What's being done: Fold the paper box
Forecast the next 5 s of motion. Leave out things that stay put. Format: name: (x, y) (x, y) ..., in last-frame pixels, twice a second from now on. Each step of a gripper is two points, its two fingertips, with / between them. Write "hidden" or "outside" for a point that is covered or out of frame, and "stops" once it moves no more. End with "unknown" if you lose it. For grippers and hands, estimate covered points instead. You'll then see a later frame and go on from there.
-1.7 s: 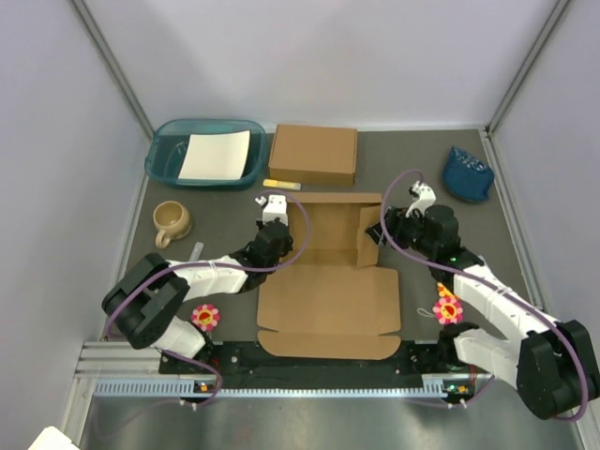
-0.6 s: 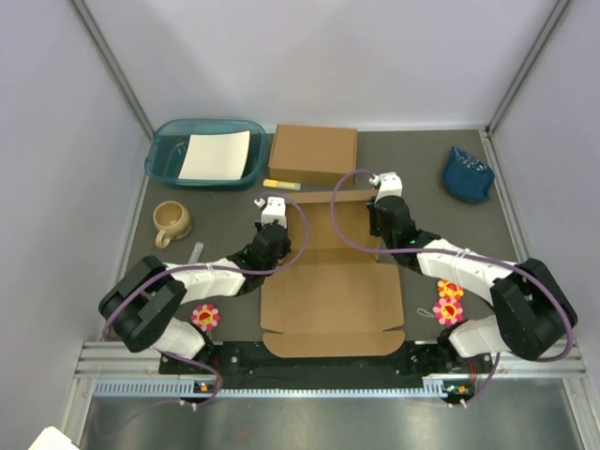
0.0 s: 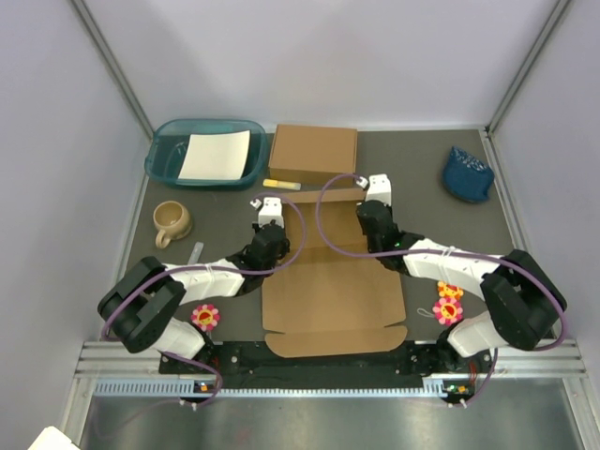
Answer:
brown cardboard box with lid flaps: (331, 274) (330, 275) (329, 276) (330, 277) (331, 279) (333, 281) (333, 274) (332, 267) (332, 259) stops
robot's left gripper: (280, 229)/(280, 229) (281, 229)/(281, 229) (280, 229)/(280, 229) (280, 229)/(280, 229) (275, 231)/(286, 232) (278, 239)/(285, 240) (280, 241)/(280, 241) (280, 228)/(280, 228) (281, 216)/(281, 216) (284, 216)/(284, 216) (280, 220)/(292, 221)
robot's right gripper: (374, 212)/(375, 212) (372, 230)/(380, 229) (374, 229)/(375, 229) (376, 235)/(376, 235) (377, 236)/(377, 236) (377, 237)/(377, 237) (376, 238)/(376, 238) (359, 234)/(381, 230) (369, 225)/(400, 220) (373, 194)/(400, 198) (365, 194)/(389, 197)

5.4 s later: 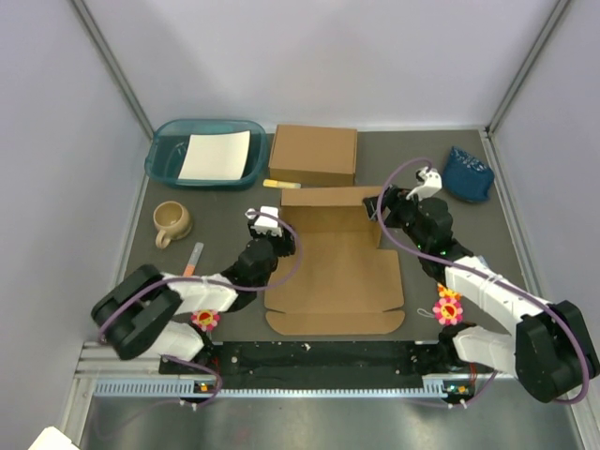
robot's left gripper: (274, 224)/(293, 227) (259, 212)/(289, 215) (261, 205)/(286, 201) (286, 203)/(292, 202) (288, 200)/(291, 200) (290, 200)/(292, 200) (290, 206)/(292, 206) (290, 205)/(293, 205) (291, 205)/(294, 205) (293, 204)/(297, 204) (296, 207)/(299, 207)
robot's right gripper: (367, 198)/(387, 200) (368, 201)/(388, 203) (368, 203)/(388, 205) (369, 205)/(388, 206) (369, 204)/(392, 207) (377, 203)/(391, 205) (377, 211)/(394, 215) (377, 206)/(401, 211) (389, 202)/(404, 207) (391, 206)/(398, 209) (394, 212)/(400, 215)

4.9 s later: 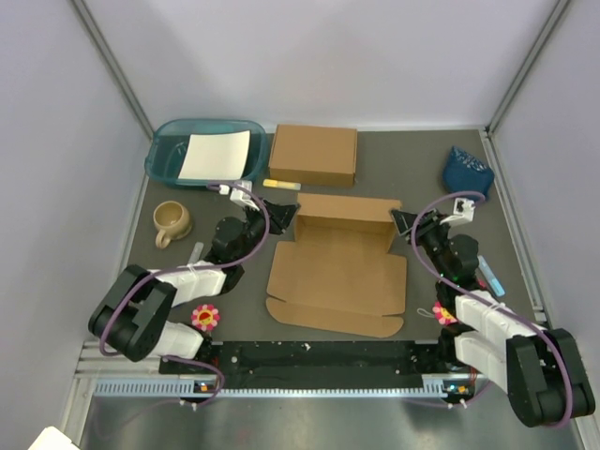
brown cardboard box with lid flaps: (340, 264) (340, 266) (340, 267) (339, 263) (338, 260) (338, 260) (338, 260) (337, 260) (338, 259) (338, 258) (338, 234)
robot's left gripper: (295, 206)/(298, 206) (296, 208)/(299, 208) (291, 213)/(303, 212) (296, 207)/(307, 205) (296, 203)/(307, 201) (277, 208)/(296, 204) (248, 195)/(274, 188) (224, 218)/(249, 208) (212, 226)/(237, 213) (211, 227)/(235, 214) (190, 206)/(215, 191)
robot's right gripper: (393, 212)/(399, 215) (394, 211)/(400, 215) (395, 214)/(401, 218) (392, 211)/(399, 215) (391, 211)/(399, 215) (390, 211)/(408, 221) (390, 187)/(416, 188) (342, 237)/(357, 214) (349, 224)/(354, 203) (355, 207)/(356, 204) (374, 181)/(374, 181)

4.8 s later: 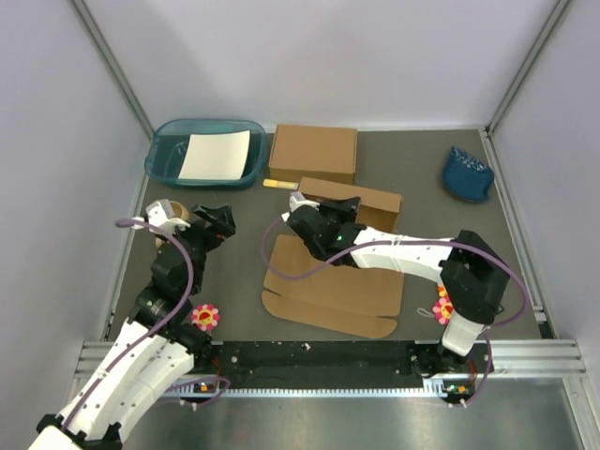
brown cardboard box with lid flaps: (338, 258) (337, 207) (341, 157) (344, 202) (348, 203) (348, 202) (348, 202) (348, 202) (333, 207) (328, 209) (328, 209)
robot's left gripper: (203, 219)/(227, 204) (183, 193)/(208, 179) (224, 193)/(248, 189) (267, 204)/(284, 217) (280, 212)/(298, 225) (244, 215)/(270, 212) (263, 243)/(289, 238) (256, 243)/(280, 238) (253, 251)/(277, 246) (251, 248)/(275, 243) (262, 250)/(285, 248)
robot's right gripper: (358, 197)/(358, 197) (428, 173)/(428, 173) (395, 230)/(395, 230) (385, 269)/(385, 269) (377, 261)/(389, 273) (376, 244)/(396, 249) (435, 209)/(458, 225) (420, 208)/(437, 221) (398, 235)/(412, 245) (440, 214)/(458, 230) (475, 263)/(493, 285)

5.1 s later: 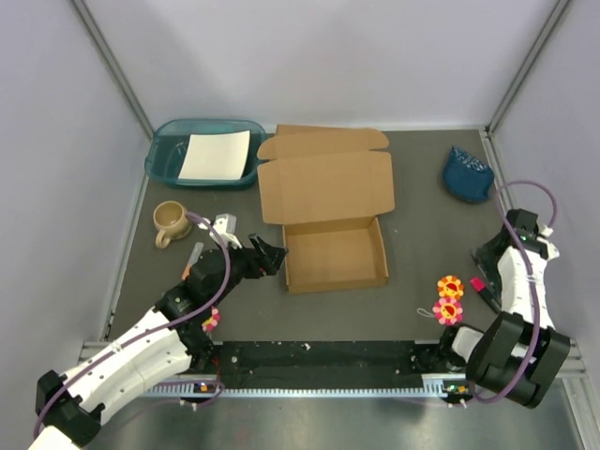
black highlighter with pink cap: (487, 294) (485, 293) (483, 291) (479, 287) (461, 269) (444, 252) (435, 241) hidden (437, 230) (435, 230) (431, 230)
light blue marker: (489, 276) hidden hidden hidden hidden hidden hidden (494, 252) stops
robot's right gripper: (480, 266)/(496, 292) (478, 278)/(491, 305) (478, 283)/(484, 296) (463, 273)/(468, 279) (425, 248)/(431, 253) (425, 236)/(443, 249) (423, 238)/(440, 254) (423, 228)/(438, 241) (426, 215)/(446, 225) (418, 211)/(439, 208) (424, 230)/(442, 228)

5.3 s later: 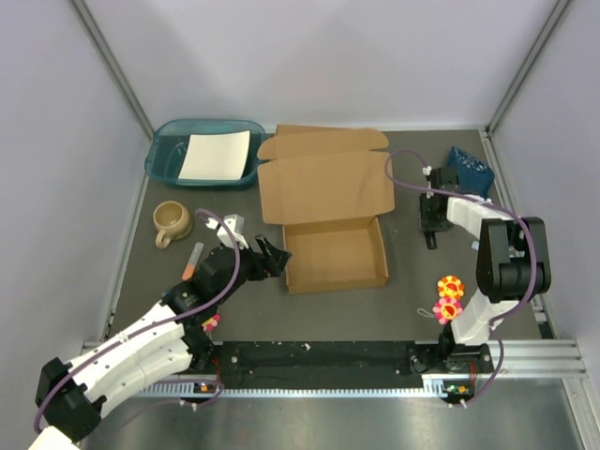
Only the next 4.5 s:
black highlighter with pink cap: (428, 231) (432, 223) (373, 234) (337, 244) (330, 245) stops
robot's left gripper: (265, 255)/(288, 252) (262, 256)/(285, 253) (246, 248)/(271, 244) (228, 249)/(255, 242) (221, 234)/(250, 224) (241, 173)/(264, 166) (246, 169)/(266, 167) (251, 180)/(267, 178) (262, 176)/(270, 175) (272, 176)/(272, 176)
robot's right gripper: (426, 230)/(434, 230) (431, 220)/(439, 221) (361, 231)/(368, 229) (328, 235)/(340, 231) (351, 195)/(377, 192) (383, 192)/(403, 197) (381, 193)/(399, 197) (380, 195)/(398, 199) (379, 196)/(397, 200) (388, 174)/(411, 178)

